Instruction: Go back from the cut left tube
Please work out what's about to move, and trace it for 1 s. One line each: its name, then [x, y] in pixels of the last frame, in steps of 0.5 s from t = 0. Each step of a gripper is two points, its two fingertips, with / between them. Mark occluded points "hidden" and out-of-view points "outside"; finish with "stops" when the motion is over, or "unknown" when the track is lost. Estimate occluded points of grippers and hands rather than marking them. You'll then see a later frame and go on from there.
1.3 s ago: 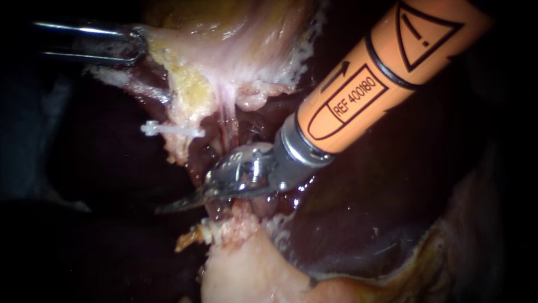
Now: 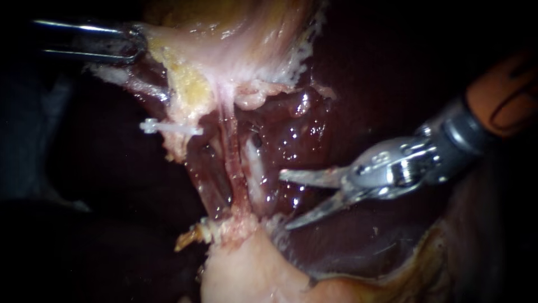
yellowish gallbladder: [225, 56] [225, 56] [244, 57]
left gripper: [144, 35]/[139, 59] [145, 35]/[140, 60] [178, 38]/[172, 62]
right gripper: [280, 174]/[286, 227] [327, 157]/[332, 207] [327, 157]/[332, 207]

